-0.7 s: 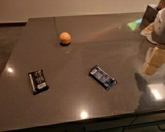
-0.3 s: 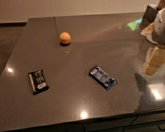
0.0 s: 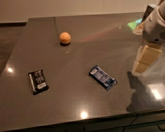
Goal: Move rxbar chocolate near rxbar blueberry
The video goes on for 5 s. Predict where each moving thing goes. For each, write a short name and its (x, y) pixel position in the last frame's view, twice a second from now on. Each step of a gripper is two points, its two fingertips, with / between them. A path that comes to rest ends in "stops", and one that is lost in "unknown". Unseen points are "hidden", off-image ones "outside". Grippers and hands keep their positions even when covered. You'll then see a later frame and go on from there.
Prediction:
black chocolate rxbar: (38, 82) (38, 82) (38, 82) (38, 82) (38, 82) (38, 82) (38, 82) (38, 82) (38, 82) (37, 82) (36, 79)
robot gripper: (135, 74)/(134, 32) (112, 73)/(113, 33) (92, 75)/(96, 37) (76, 80)/(81, 43) (61, 86)/(67, 50) (47, 93)/(53, 58) (40, 97)/(47, 64) (36, 99)/(44, 68) (36, 96)/(42, 74) (36, 91)/(41, 79) (37, 88)/(41, 79)

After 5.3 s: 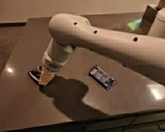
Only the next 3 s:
black chocolate rxbar: (40, 76) (47, 70) (56, 63) (72, 60) (86, 60) (89, 61) (91, 62)
robot gripper: (42, 85)/(45, 77) (50, 78)/(53, 70) (59, 71)/(62, 63) (74, 67)/(77, 60) (88, 67)/(90, 61) (91, 68)/(93, 62) (92, 67)/(94, 61)

